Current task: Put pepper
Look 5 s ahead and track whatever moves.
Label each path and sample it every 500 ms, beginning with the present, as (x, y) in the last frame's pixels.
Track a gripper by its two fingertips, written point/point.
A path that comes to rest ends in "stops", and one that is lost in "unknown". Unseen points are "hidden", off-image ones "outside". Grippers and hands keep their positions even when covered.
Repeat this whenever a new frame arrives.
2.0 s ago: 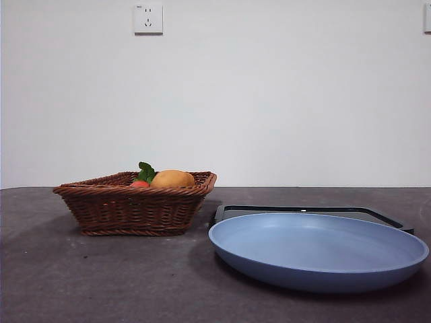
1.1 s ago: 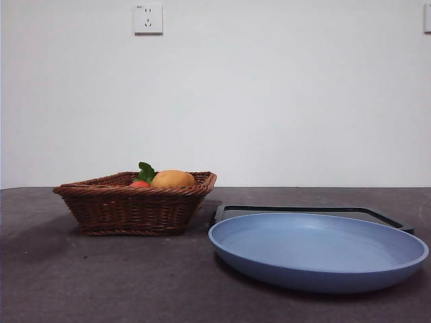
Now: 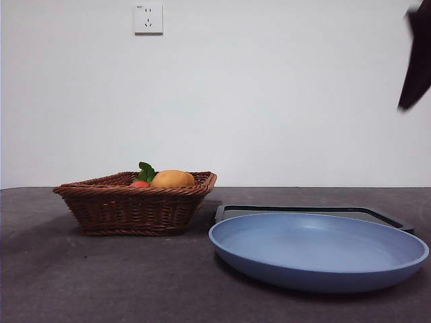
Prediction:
blue plate: (318, 252) (318, 252) (319, 250) (329, 217) (356, 113) (357, 93) (357, 90) (357, 90) (313, 143) (273, 163) (269, 173)
green pepper: hidden hidden hidden hidden hidden hidden hidden (160, 175) (183, 77) (239, 124) (251, 156)
left gripper: outside outside outside outside (99, 114)/(134, 103) (126, 179)/(159, 180) (129, 203)/(154, 206) (133, 188)/(152, 193) (161, 96)/(180, 90) (209, 141)/(228, 143) (216, 164)/(239, 168)
right gripper: (401, 110)/(430, 118) (373, 221)/(408, 232) (384, 241)/(403, 240) (389, 221)/(397, 222) outside outside outside outside (374, 154)/(382, 156) (350, 163)/(359, 169) (346, 169)/(356, 174)

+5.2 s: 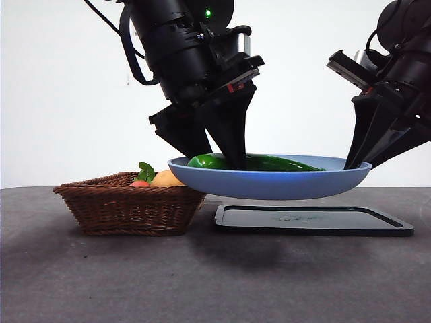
blue plate: (269, 176) (279, 169) (292, 186) (304, 207) stops
green pepper: (252, 165) (263, 158) (282, 177) (298, 201) stops
left gripper: (215, 170)/(240, 174) (219, 61)/(244, 48) outside outside outside outside outside outside outside outside outside
right gripper: (346, 171)/(357, 176) (353, 168)/(363, 172) (358, 186)/(366, 190) (361, 206)/(370, 210) (356, 191)/(377, 201) outside outside outside outside outside outside

